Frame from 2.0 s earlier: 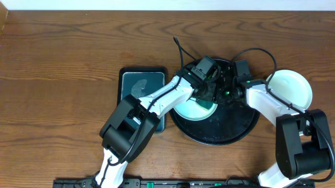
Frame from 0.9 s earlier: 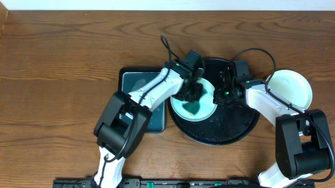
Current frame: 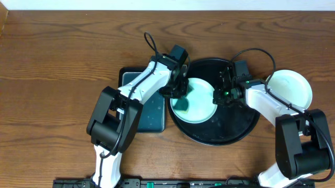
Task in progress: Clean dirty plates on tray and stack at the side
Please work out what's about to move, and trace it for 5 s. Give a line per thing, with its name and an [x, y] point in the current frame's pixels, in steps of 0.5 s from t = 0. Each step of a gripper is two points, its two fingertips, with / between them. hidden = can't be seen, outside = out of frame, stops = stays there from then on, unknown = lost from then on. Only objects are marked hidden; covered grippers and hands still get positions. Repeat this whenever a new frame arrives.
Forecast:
green and yellow sponge: [182, 99] [172, 85] [139, 80] [139, 87] [140, 94] [142, 99] [145, 100] [144, 97] stops
robot's left gripper: [180, 98]/[181, 98] [167, 79]/[168, 79] [137, 75]/[138, 75] [136, 90]/[138, 90] [130, 98]/[143, 98] [138, 102]/[147, 102] [144, 102]/[145, 102] [137, 98]/[150, 99] [138, 87]/[150, 88] [141, 88]/[143, 88] [135, 89]/[148, 89]

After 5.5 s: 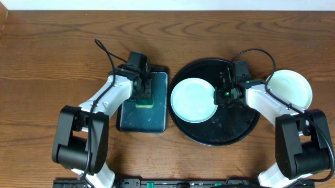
pale green plate: [194, 100] [194, 100] [194, 100] [194, 100] [194, 100] [194, 100] [194, 100] [194, 100] [201, 94] [209, 87] [216, 81]
robot's left gripper: [139, 93]/[148, 93] [143, 94]/[144, 94] [141, 94]/[152, 95] [140, 99]/[151, 99] [145, 99]/[146, 99] [143, 92]/[153, 93] [143, 93]/[153, 94] [147, 94]/[148, 94] stops
robot's right gripper: [216, 99]/[217, 100] [216, 99]/[217, 100] [216, 99]/[217, 100] [216, 99]/[217, 99] [216, 99]/[217, 100] [216, 99]/[217, 100] [216, 99]/[217, 100] [216, 99]/[216, 99] [216, 98]/[217, 99] [217, 98]/[217, 98] [241, 79]/[241, 79]

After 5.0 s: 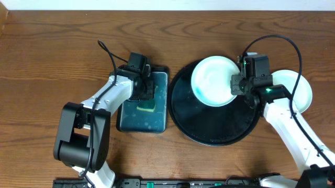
pale green plate: [216, 81] [217, 79] [215, 70] [219, 64] [229, 72] [257, 78] [285, 86] [287, 92] stops
robot's left gripper: [146, 94]/[148, 94] [146, 94]/[148, 94] [146, 94]/[148, 94] [146, 94]/[148, 94] [146, 94]/[148, 94] [146, 94]/[148, 94] [146, 94]/[148, 94] [146, 94]/[148, 94] [146, 94]/[149, 94] [135, 91]/[149, 91] [115, 99]/[135, 97]
robot's right gripper: [241, 79]/[241, 79] [239, 76]/[239, 76] [232, 66]/[232, 66] [237, 60]/[237, 60] [247, 70]/[247, 70] [284, 86]/[284, 86] [316, 102]/[316, 102] [289, 97]/[295, 104] [261, 88]/[272, 94] [238, 87]/[252, 89] [237, 90]/[260, 93]

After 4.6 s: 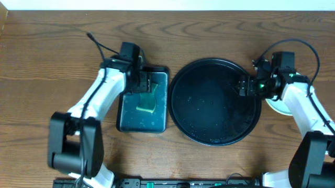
robot's left gripper: [131, 88]/[148, 87] [114, 101]/[133, 98] [109, 102]/[130, 99] [107, 107]/[130, 104] stops
robot's right gripper: [235, 87]/[252, 90] [237, 93]/[261, 96] [245, 97]/[272, 97] [247, 103]/[276, 103] [247, 104]/[276, 104] [247, 105]/[275, 106] [247, 106]/[275, 106] [249, 116]/[279, 116] [256, 129]/[287, 131] [257, 129]/[285, 131] [261, 98]/[294, 101]

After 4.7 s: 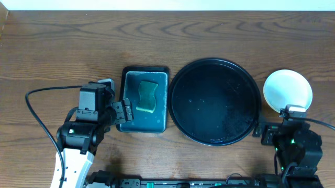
robot's left gripper: [107, 107]/[130, 104] [107, 107]/[130, 104] [107, 107]/[130, 104] [107, 107]/[130, 104] [107, 107]/[130, 104] [107, 107]/[130, 104] [106, 109]/[130, 106] [100, 112]/[123, 109] [90, 102]/[116, 102] [92, 106]/[118, 107] [93, 106]/[118, 107]
robot's right gripper: [259, 113]/[290, 116] [262, 97]/[294, 100] [260, 100]/[293, 102] [248, 108]/[279, 106] stops

